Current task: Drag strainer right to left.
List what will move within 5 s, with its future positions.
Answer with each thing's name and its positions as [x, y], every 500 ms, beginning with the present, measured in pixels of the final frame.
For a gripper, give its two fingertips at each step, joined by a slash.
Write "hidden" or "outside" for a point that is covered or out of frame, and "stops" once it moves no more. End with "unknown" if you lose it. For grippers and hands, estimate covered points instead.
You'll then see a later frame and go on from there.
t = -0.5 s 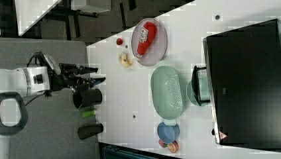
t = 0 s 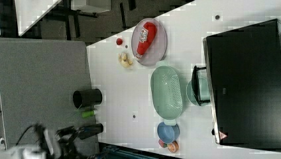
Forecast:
green oval strainer: [166, 93] [166, 93] [166, 93] [166, 93] [166, 93] [165, 92] [156, 97] [144, 101] [135, 101] [129, 99] [124, 98]
black robot gripper: [86, 129]/[104, 155] [112, 112]/[125, 135] [137, 95]/[146, 115] [160, 81]/[166, 98] [165, 85]/[169, 102] [164, 83]/[167, 100] [153, 87]/[155, 103] [141, 91]/[142, 107] [132, 91]/[134, 105] [127, 90]/[128, 104] [122, 89]/[123, 103]

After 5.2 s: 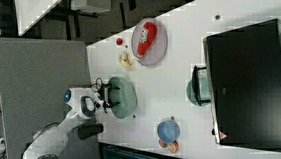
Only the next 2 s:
green oval strainer: [122, 98] [119, 99] [116, 100] stops
black robot gripper: [120, 88]/[121, 102] [118, 90]/[119, 103] [115, 90]/[117, 104] [103, 78]/[111, 94] [92, 65]/[104, 84]

